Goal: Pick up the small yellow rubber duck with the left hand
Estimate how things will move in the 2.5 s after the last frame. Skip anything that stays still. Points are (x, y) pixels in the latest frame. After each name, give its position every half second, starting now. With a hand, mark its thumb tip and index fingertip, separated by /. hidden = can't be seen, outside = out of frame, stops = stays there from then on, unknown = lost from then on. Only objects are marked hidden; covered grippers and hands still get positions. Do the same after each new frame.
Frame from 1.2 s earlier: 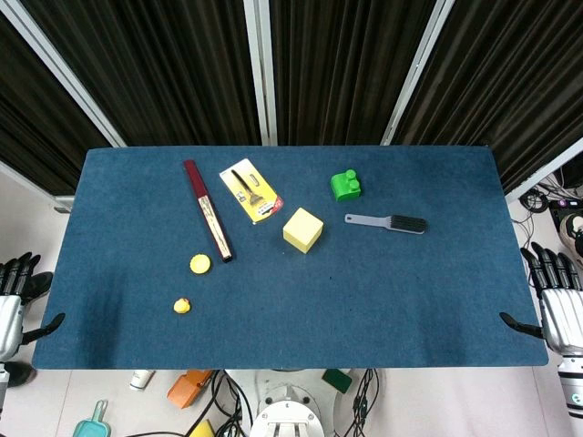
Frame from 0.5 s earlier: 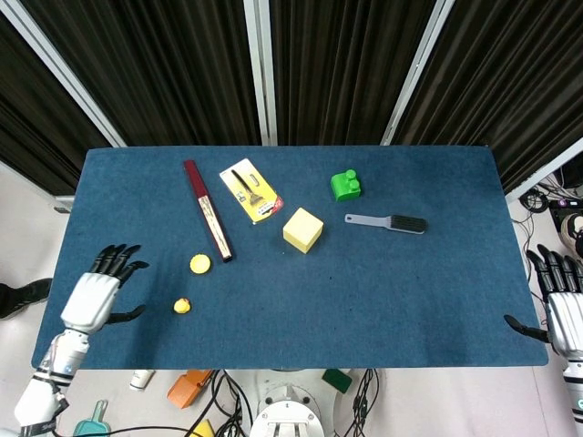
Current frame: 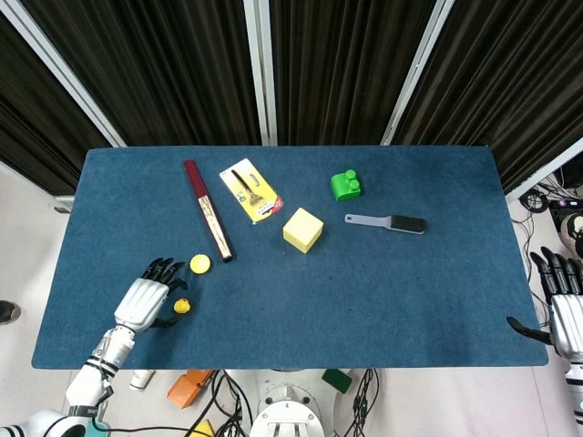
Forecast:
small yellow rubber duck: (182, 306) (182, 306) (184, 285) (203, 265) stops
left robot hand: (177, 318)/(187, 288) (179, 315)/(184, 297) (181, 295)/(186, 277) (201, 275)/(206, 257) (198, 273)/(203, 249) (146, 268)/(146, 233)

